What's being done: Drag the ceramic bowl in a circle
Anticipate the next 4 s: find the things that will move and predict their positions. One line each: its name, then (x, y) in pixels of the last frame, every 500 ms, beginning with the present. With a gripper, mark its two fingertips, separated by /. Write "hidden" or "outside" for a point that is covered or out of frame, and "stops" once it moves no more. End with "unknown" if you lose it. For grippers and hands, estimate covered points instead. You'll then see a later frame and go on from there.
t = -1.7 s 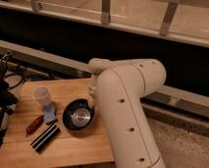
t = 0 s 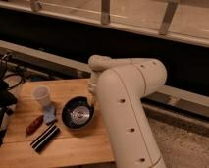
black ceramic bowl: (78, 113) (85, 106) (94, 104) (89, 105) (83, 107) (80, 108) (80, 110) (83, 113) (84, 114)
robot's right gripper: (91, 107)/(92, 107) (99, 101)/(100, 101) (108, 100)/(109, 100) (100, 102)/(101, 102) (95, 102)/(96, 102) (89, 104)/(97, 102) (87, 105)/(98, 102) (84, 106)/(99, 102) (81, 106)/(101, 100)

